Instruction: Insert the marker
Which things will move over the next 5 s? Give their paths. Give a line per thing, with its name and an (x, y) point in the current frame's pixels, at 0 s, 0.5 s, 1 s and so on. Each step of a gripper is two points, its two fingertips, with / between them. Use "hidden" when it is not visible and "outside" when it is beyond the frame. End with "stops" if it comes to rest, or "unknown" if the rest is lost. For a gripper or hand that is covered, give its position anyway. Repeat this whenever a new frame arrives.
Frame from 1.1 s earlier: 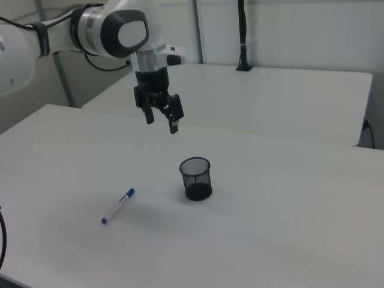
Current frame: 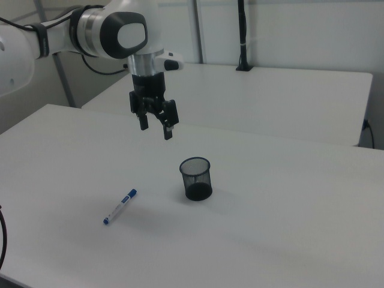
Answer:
blue and white marker: (120, 206) (120, 206) (120, 206) (120, 206) (120, 206) (118, 206) (137, 182) (159, 160) (186, 143) (196, 145) (197, 158)
gripper: (169, 138)/(147, 130) (165, 146)/(142, 139) (155, 168)/(132, 160) (142, 184)/(123, 178) (138, 193)/(125, 190) (134, 194)/(130, 193) (142, 183)/(138, 182) (176, 147)/(172, 145) (202, 126)/(197, 125) (219, 118)/(215, 117) (219, 134)/(214, 133)

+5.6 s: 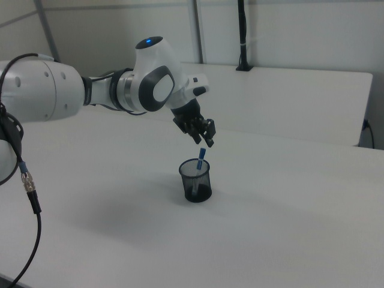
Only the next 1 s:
gripper: (211, 145)/(201, 143) (207, 150)/(186, 144) (173, 147)/(152, 141)

